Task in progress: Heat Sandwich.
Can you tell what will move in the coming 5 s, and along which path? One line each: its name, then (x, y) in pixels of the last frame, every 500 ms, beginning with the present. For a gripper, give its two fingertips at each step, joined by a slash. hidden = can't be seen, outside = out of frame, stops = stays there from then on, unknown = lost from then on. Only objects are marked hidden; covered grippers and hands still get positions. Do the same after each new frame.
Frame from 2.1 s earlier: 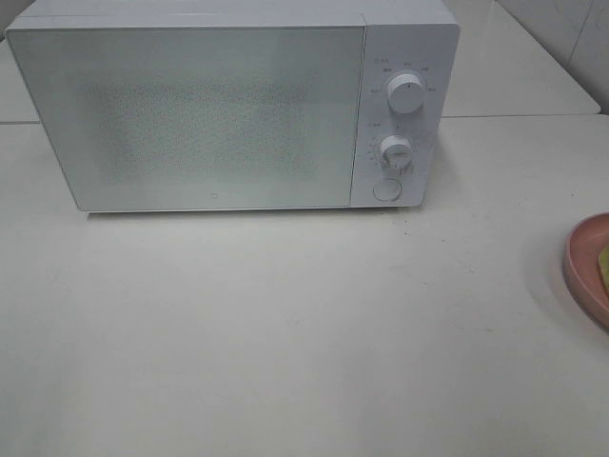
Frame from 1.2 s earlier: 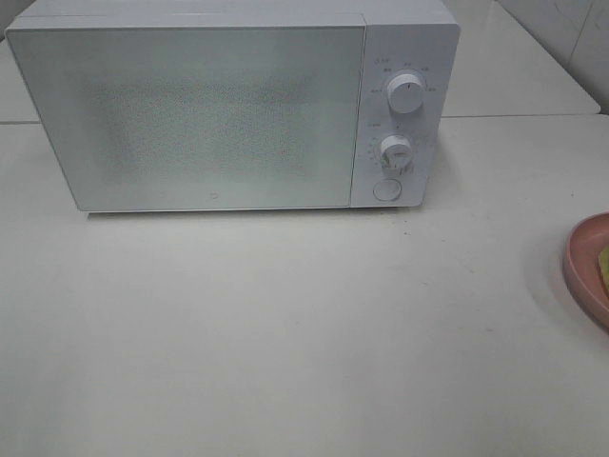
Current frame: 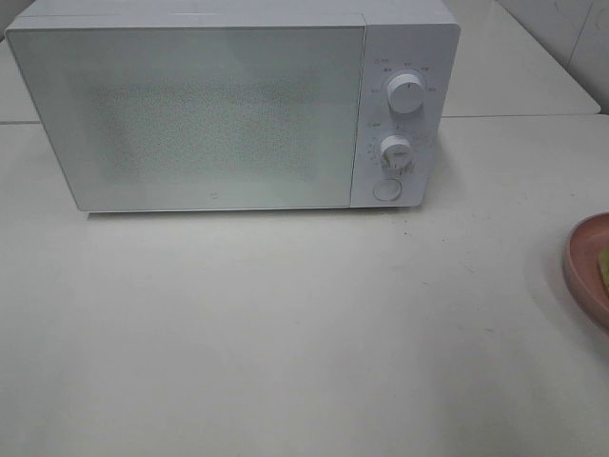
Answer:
black robot gripper: outside (569, 143)/(569, 152) (531, 154)/(534, 160) (492, 164)/(498, 167) (445, 205)/(452, 207) (422, 220)/(429, 221) (428, 211)/(433, 210) (446, 212)/(448, 208) (446, 227)/(446, 221) (430, 233)/(430, 227) (407, 219)/(407, 213)

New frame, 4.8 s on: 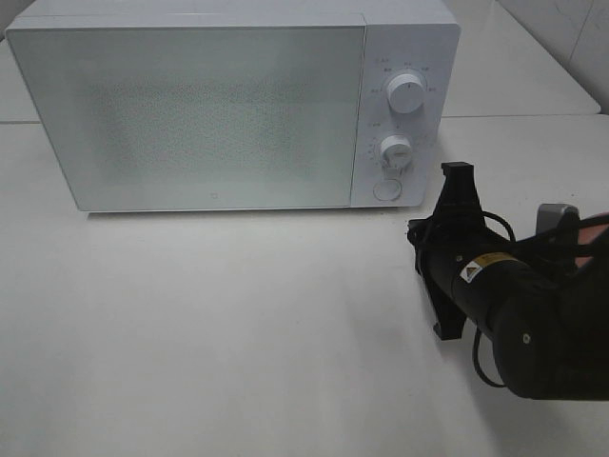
white microwave door: (200, 120) (200, 120) (200, 120) (199, 125) (198, 131) (188, 147) (142, 199) (102, 224) stops
black robot gripper: (412, 228)/(412, 223) (399, 205)/(399, 199) (388, 194)/(388, 189) (387, 194)/(387, 188) (385, 193)/(385, 187) (384, 192)/(384, 187) (385, 193)/(385, 187) (387, 197)/(387, 192) (386, 215)/(386, 209) (375, 245)/(374, 235) (380, 292)/(376, 277)

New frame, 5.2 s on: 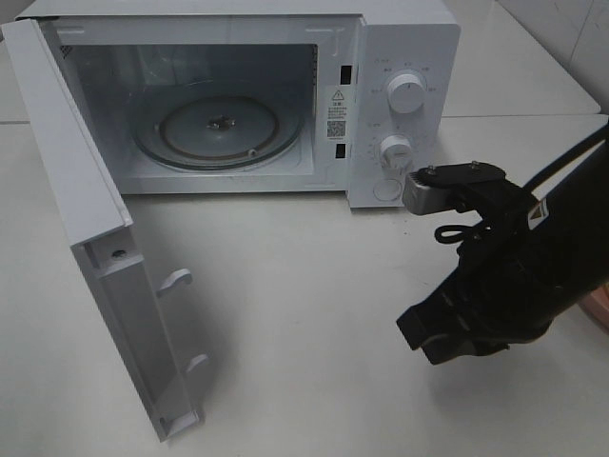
black robot gripper: (409, 338)/(401, 322) (480, 337)/(462, 288) (512, 308)/(542, 267) (540, 297)/(578, 261) (557, 285)/(598, 256) (551, 295)/(587, 266) (545, 311)/(577, 282) (565, 307)/(587, 284) (581, 303)/(596, 287) (592, 301)/(601, 286) (606, 294)/(607, 281)

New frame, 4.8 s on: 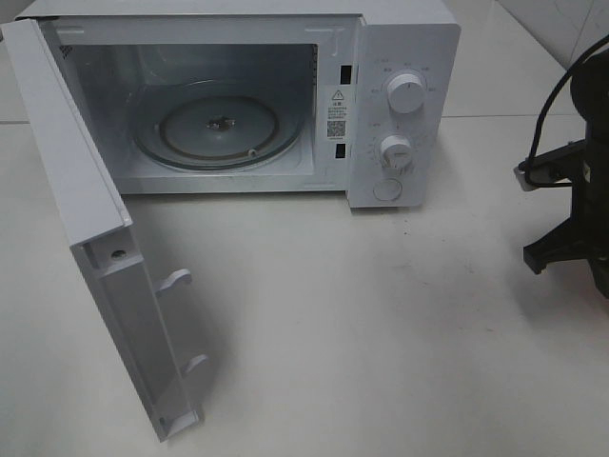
pink plate with sandwich: hidden hidden (607, 281) (595, 316) (552, 316) (501, 277) (423, 262) (377, 249) (350, 244) (328, 235) (300, 218)
black robot gripper: (605, 295)/(607, 282) (606, 293)/(607, 280) (585, 335)/(596, 320) (547, 367)/(554, 350) (528, 367)/(531, 350) (504, 338)/(504, 322) (449, 318)/(449, 301) (417, 302)/(417, 286) (403, 290)/(403, 274) (387, 278)/(387, 261) (358, 257)/(358, 242)

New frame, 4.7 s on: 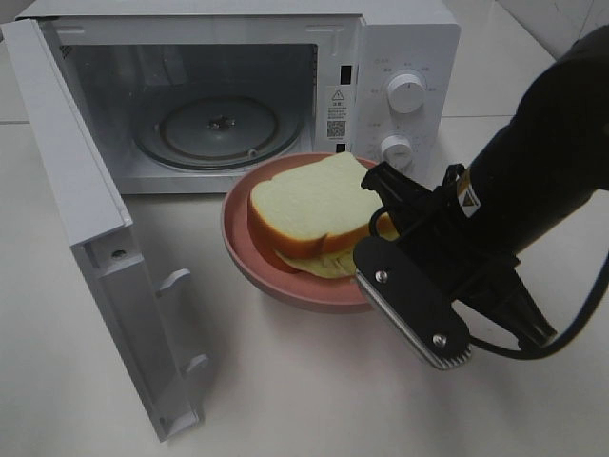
pink plate with sandwich: (320, 230) (286, 209) (257, 190) (238, 172) (222, 152) (216, 138) (217, 130) stops
black robot gripper: (381, 272)/(381, 256) (343, 247)/(343, 232) (309, 224)/(309, 210) (280, 203)/(280, 189) (256, 182)/(256, 169) (244, 168)/(244, 156) (240, 159)/(240, 147) (242, 158)/(242, 147) (242, 162)/(241, 143) (242, 167)/(240, 132) (245, 166)/(243, 123)

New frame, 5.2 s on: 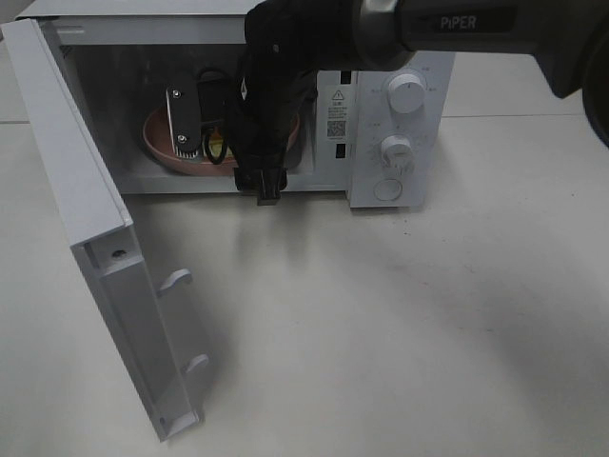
black robot gripper: (251, 169)/(248, 124) (272, 178)/(267, 120) (296, 197)/(290, 130) (330, 229)/(325, 158) (367, 249)/(372, 177) (418, 267)/(449, 191) (516, 288)/(560, 219) outside outside outside outside

